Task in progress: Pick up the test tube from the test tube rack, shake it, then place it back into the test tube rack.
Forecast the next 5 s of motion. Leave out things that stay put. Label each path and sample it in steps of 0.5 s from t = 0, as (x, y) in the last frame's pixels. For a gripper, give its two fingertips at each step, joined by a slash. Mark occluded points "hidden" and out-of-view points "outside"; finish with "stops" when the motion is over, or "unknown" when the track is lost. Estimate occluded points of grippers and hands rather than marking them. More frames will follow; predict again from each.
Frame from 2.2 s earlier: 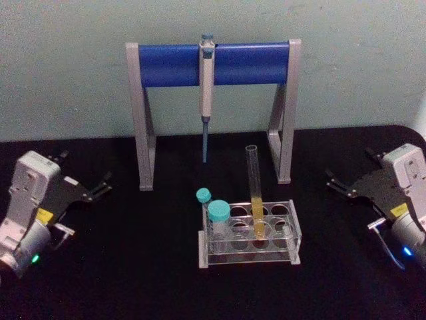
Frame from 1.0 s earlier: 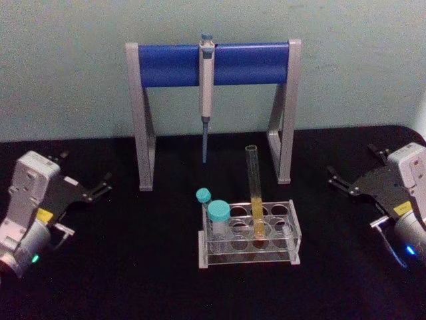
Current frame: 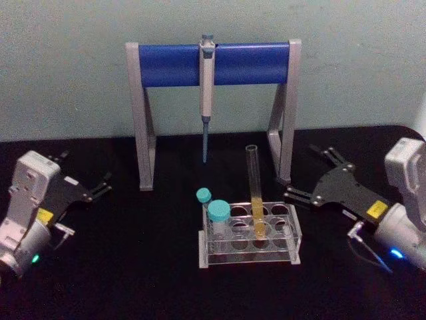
glass test tube with yellow liquid: (256, 196) (256, 196) (256, 196) (256, 196) (256, 196) (256, 196) (258, 195) (260, 191) (263, 179) (272, 152) (280, 141)
robot's right gripper: (281, 178)/(312, 147) (250, 171)/(280, 144) (237, 171)/(269, 147) (237, 170)/(268, 148) (237, 170)/(268, 148) (242, 165)/(262, 151) (249, 161)/(257, 156) (249, 161)/(257, 156) (256, 147)/(264, 142) (269, 118)/(277, 112) (278, 111)/(287, 105)

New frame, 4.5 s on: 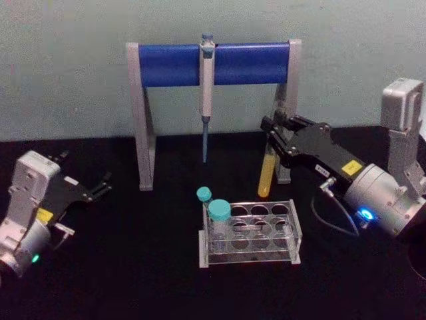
glass test tube with yellow liquid: (272, 152) (280, 141) (269, 140) (283, 156) (285, 142) (280, 130) (282, 147) (296, 147) (292, 140) (283, 152) (278, 159)
robot's right gripper: (269, 118)/(277, 112) (278, 111)/(287, 105) (265, 107)/(273, 102) (270, 130)/(278, 122) (287, 112)/(296, 105) (278, 97)/(287, 91) (275, 117)/(283, 111) (293, 118)/(301, 110) (275, 104)/(284, 97) (258, 116)/(266, 109) (276, 131)/(283, 124)

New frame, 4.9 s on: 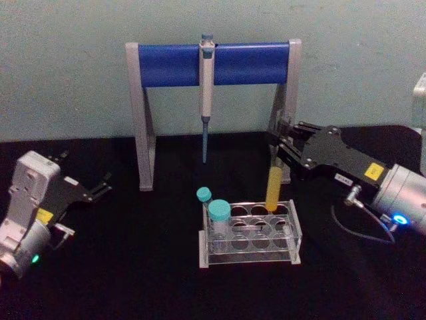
glass test tube with yellow liquid: (277, 161) (282, 152) (284, 146) (270, 155) (266, 162) (266, 168) (263, 174) (261, 181) (259, 187) (257, 193) (257, 196)
robot's right gripper: (273, 130)/(280, 123) (286, 125)/(294, 117) (274, 116)/(283, 109) (260, 125)/(268, 118) (260, 134)/(267, 127) (259, 140)/(266, 133) (256, 145)/(263, 139) (252, 154)/(259, 147) (249, 160)/(256, 153) (247, 165)/(254, 158) (246, 169)/(253, 162)

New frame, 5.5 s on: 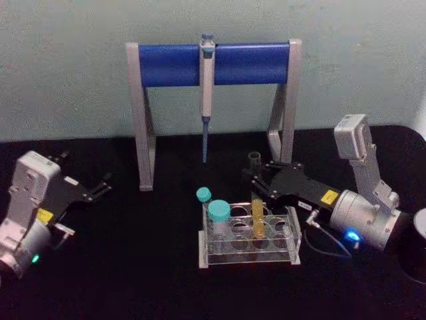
robot's right gripper: (247, 169)/(253, 163) (244, 171)/(254, 160) (238, 177)/(260, 154) (236, 179)/(262, 152) (239, 168)/(267, 142) (272, 133)/(308, 113) (302, 154)/(341, 143) (302, 175)/(340, 165) stops

